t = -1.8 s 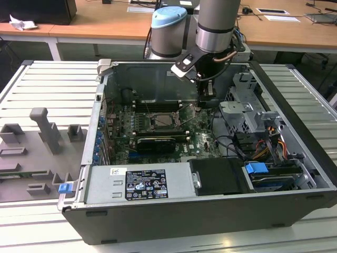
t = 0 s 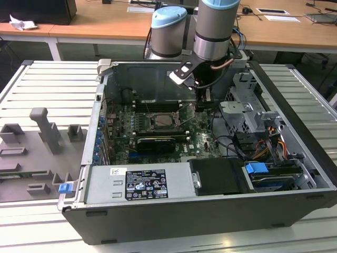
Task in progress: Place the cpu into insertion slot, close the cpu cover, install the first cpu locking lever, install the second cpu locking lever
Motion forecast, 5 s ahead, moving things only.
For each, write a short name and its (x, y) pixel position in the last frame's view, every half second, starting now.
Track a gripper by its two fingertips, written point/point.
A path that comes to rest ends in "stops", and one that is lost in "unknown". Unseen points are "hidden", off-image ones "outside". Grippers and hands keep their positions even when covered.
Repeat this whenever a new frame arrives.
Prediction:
metal CPU socket cover: (186, 114) (186, 114) (185, 114) (184, 113) (183, 113) (182, 112) (181, 112) (181, 112) (179, 111) (177, 111) (175, 111)
gripper: (199, 112)/(199, 112) (198, 113)/(198, 112) (197, 113)/(197, 112) (196, 113)/(196, 112) (195, 113)/(195, 113) (194, 113)/(194, 113) (191, 113)/(191, 113) (191, 113)/(191, 113) (188, 113)/(188, 113) (184, 113)/(184, 113) (183, 113)/(183, 113)

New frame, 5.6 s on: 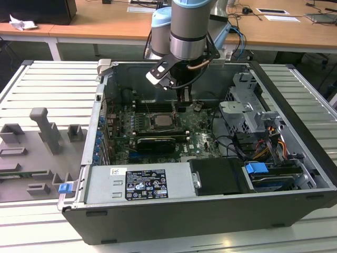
metal CPU socket cover: (174, 111) (164, 121) stops
gripper: (181, 113)/(181, 113) (179, 113)/(179, 113) (178, 113)/(178, 113) (177, 113)/(177, 113) (175, 113)/(175, 113) (174, 113)/(174, 113) (173, 113)/(173, 113) (172, 113)/(172, 113) stops

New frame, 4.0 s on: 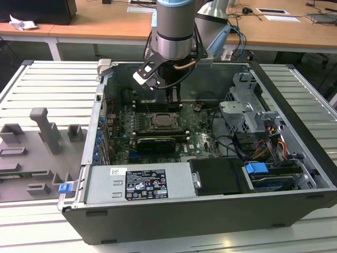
gripper: (171, 113)/(171, 113) (170, 113)/(170, 113) (170, 113)/(170, 113) (169, 113)/(169, 113) (168, 113)/(168, 113) (165, 113)/(165, 113) (163, 115)/(163, 114) stops

